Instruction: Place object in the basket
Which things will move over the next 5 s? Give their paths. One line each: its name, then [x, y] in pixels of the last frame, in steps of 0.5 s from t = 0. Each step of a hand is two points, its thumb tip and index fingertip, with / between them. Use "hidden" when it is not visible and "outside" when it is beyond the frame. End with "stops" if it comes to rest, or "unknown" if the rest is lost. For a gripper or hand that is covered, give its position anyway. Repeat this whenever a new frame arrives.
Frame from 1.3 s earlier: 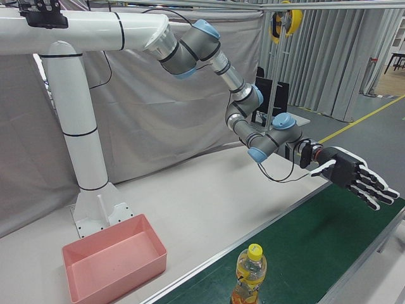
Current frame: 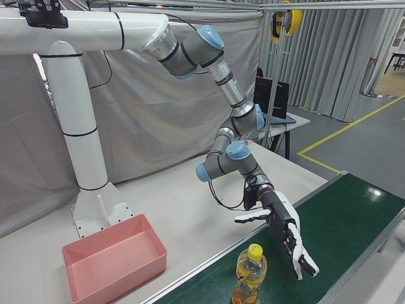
tea bottle with yellow cap: [249, 282] [249, 282] [249, 282] [248, 283] [248, 284] [236, 274] [220, 262] [176, 248] [114, 234] [122, 234] [130, 235]
five-fingered robot hand: [235, 220]/[316, 273] [229, 232]/[308, 288] [223, 244]/[300, 302] [217, 249]/[280, 303] [212, 252]/[259, 302] [204, 255]/[235, 289] [197, 257]/[210, 272] [161, 244]/[161, 258] [107, 221]/[97, 247] [111, 214]/[104, 243] [116, 207]/[112, 238]

